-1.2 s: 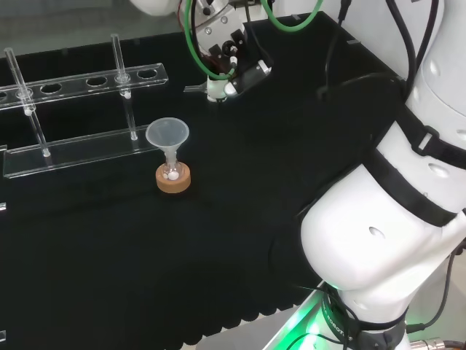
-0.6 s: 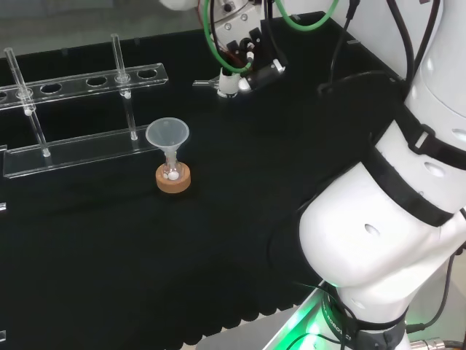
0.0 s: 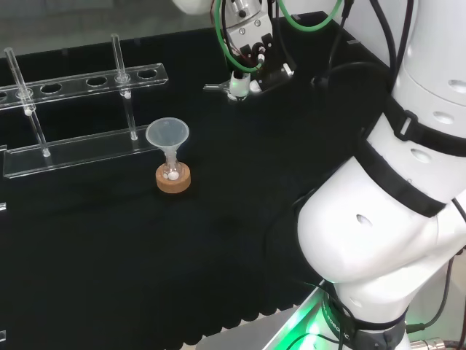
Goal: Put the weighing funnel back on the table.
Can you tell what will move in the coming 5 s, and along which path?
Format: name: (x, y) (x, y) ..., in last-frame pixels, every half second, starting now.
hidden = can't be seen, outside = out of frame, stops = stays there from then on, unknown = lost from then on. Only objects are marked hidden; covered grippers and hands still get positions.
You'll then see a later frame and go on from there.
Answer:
glass weighing funnel: (226, 88) (233, 89) (227, 100) (221, 110) (219, 120) (217, 125) (215, 128) (215, 129) (215, 131) stops
robot's hand: (242, 89) (248, 90) (240, 103) (234, 110) (230, 120) (228, 126) (226, 129) (226, 130) (226, 130) (226, 131) (216, 119)

